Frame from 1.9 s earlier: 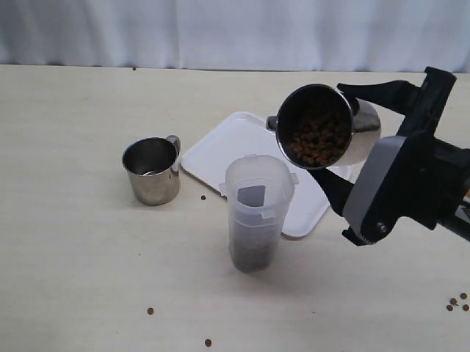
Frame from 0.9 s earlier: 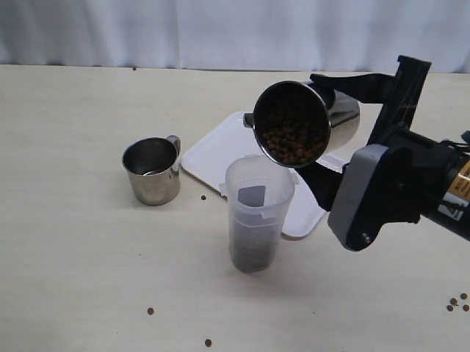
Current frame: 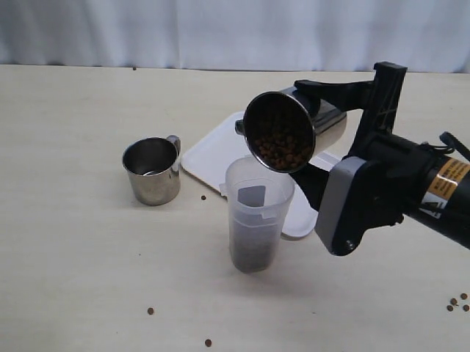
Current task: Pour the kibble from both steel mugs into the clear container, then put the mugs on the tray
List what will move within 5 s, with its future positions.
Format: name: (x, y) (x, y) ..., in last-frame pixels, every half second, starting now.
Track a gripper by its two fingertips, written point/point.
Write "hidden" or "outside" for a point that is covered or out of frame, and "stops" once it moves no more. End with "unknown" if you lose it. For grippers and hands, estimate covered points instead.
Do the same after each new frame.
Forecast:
steel mug: (294, 131) (289, 135) (297, 127) (292, 129) (291, 128) (291, 128) (289, 126) (288, 124) stops
robot's right gripper: (283, 148)/(296, 94) (278, 153)/(291, 98) (286, 144)/(299, 90) (284, 148)/(291, 98) (284, 148)/(288, 99) (284, 147)/(288, 98) (281, 145)/(283, 96) stops

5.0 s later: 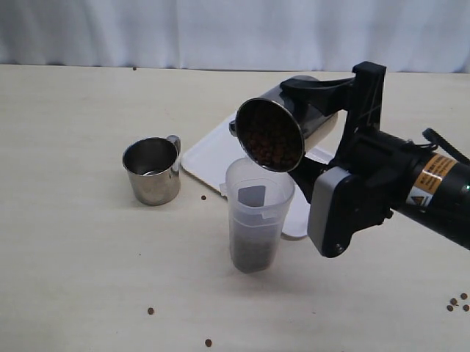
steel mug: (286, 123) (287, 122) (287, 119) (286, 114) (286, 114) (284, 112) (280, 116) (279, 116) (278, 113) (278, 111) (276, 108)
robot's right gripper: (278, 143)/(283, 93) (280, 142)/(283, 92) (281, 138)/(282, 90) (280, 134)/(282, 85) (280, 134)/(282, 85) (281, 133)/(281, 86) (278, 135)/(274, 90) (277, 135)/(273, 90) (277, 132)/(271, 89) (276, 130)/(271, 87) (276, 127)/(270, 84)

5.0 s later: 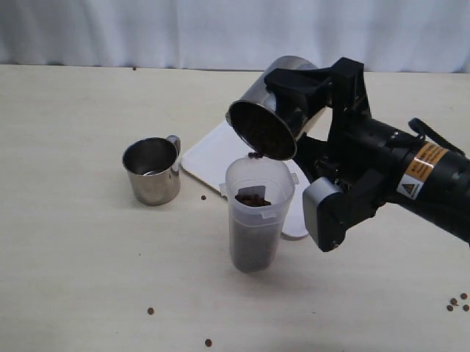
steel mug: (276, 108) (275, 108) (271, 111) (271, 110) (270, 108) (269, 109) (269, 109) (269, 108) (268, 105) (277, 105) (322, 84)
robot's right gripper: (276, 127)/(270, 84) (278, 126)/(269, 85) (273, 129)/(262, 91) (274, 128)/(261, 92) (274, 126)/(260, 91) (273, 126)/(257, 95) (273, 123)/(255, 95) (272, 121)/(251, 98) (271, 117)/(250, 95) (283, 116)/(265, 87) (308, 69)/(347, 16)

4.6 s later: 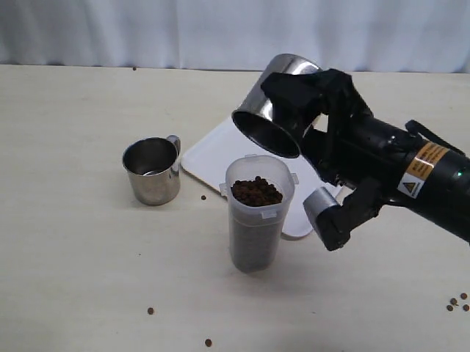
steel mug: (279, 105) (332, 79) (385, 52) (397, 55) (360, 90) (323, 125) (307, 142) (306, 146) (305, 150) (310, 155) (316, 158)
robot's right gripper: (281, 125)/(270, 87) (320, 59)/(365, 10) (373, 39)/(430, 14) (348, 84)/(388, 72) (312, 124)/(344, 112) (292, 144)/(320, 128) (288, 157)/(314, 142) (287, 159)/(313, 143) (287, 159)/(313, 143) (289, 152)/(319, 134) (303, 164)/(335, 146)

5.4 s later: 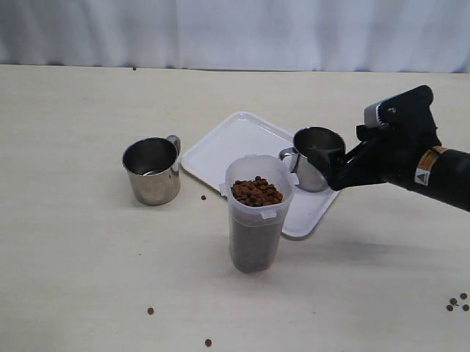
robot's right gripper: (313, 150)/(350, 134) (332, 144)/(372, 138) (352, 166)/(357, 167) (387, 234)/(390, 234) (453, 203)/(457, 203) outside outside outside outside stops

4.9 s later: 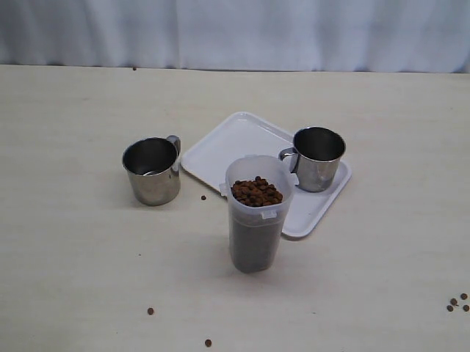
robot's left gripper: outside outside outside (34, 193)/(34, 193) (86, 198)/(86, 198) (105, 200)/(120, 215) (114, 180)/(138, 212) (116, 165)/(142, 195) (135, 162)/(157, 190) (142, 156)/(165, 184) (148, 157)/(169, 184)

